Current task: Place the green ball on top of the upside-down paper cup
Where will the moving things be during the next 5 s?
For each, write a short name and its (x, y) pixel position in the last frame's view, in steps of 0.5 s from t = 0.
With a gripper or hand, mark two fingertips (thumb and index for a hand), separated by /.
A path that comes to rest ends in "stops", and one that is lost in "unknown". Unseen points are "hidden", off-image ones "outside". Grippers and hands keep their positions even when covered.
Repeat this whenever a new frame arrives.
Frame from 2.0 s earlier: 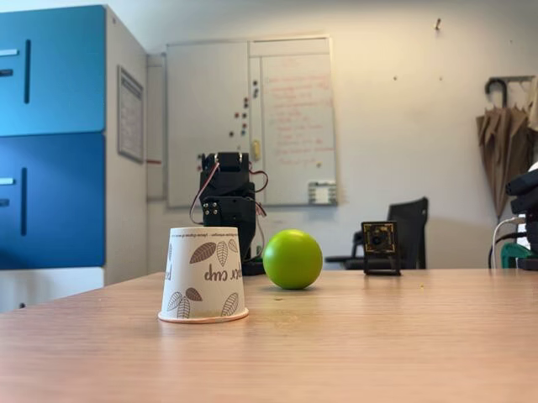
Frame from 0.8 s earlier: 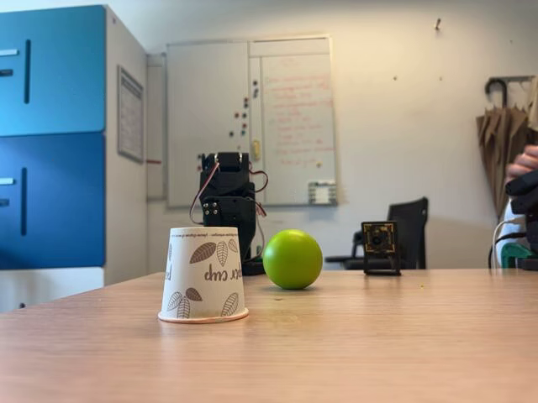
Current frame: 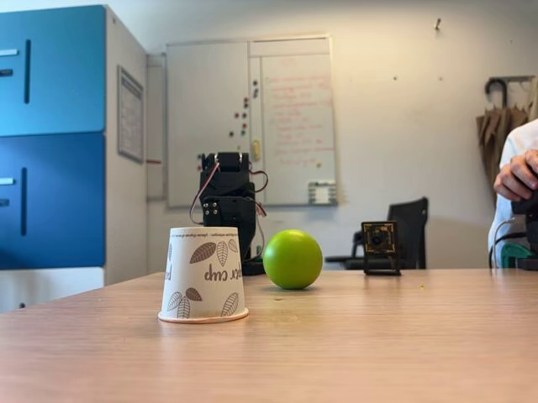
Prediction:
green ball: (293, 259) (293, 259) (293, 259) (293, 259) (293, 259) (293, 259) (293, 259) (301, 229) (316, 178) (331, 128) (273, 45)
human hand: (535, 172)/(535, 186) (535, 146)/(536, 152) (535, 126)/(536, 125) outside outside outside outside outside outside outside outside
gripper: (231, 276)/(231, 276) (231, 266)/(231, 266) (237, 203)/(237, 203) (278, 175)/(255, 171) (323, 207)/(290, 202) (333, 238)/(292, 237) (325, 263)/(278, 265) (320, 275)/(283, 277) (329, 254)/(298, 255) (357, 143)/(324, 137) (312, 56)/(262, 48)

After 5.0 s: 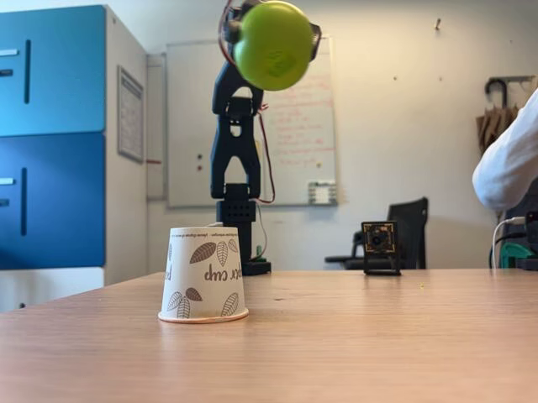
green ball: (273, 45) (238, 66) (200, 186) (197, 188) (193, 190) stops
human hand: outside outside outside outside outside outside outside outside (535, 101)/(536, 82) (533, 122)/(536, 110) (534, 149)/(536, 155)
gripper: (312, 56)/(262, 48) (232, 134)/(173, 133) (233, 197)/(177, 197) (241, 207)/(178, 207) (238, 207)/(164, 206) (241, 202)/(141, 201) (244, 159)/(113, 155) (243, 126)/(107, 119) (231, 135)/(150, 134) (230, 176)/(213, 176) (230, 227)/(230, 227)

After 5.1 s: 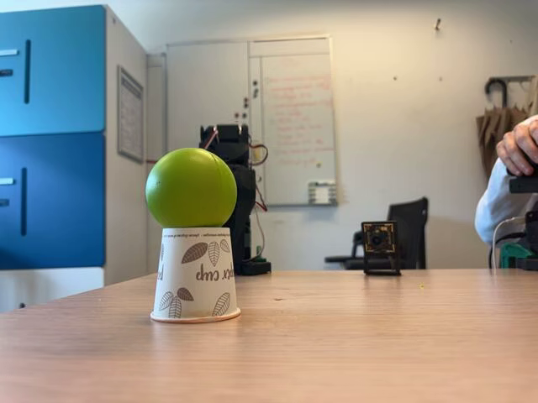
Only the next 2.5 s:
human hand: (535, 154)/(536, 164) (535, 169)/(536, 181) (535, 166)/(532, 181) outside outside outside
gripper: (230, 240)/(230, 240) (232, 275)/(231, 275) stops

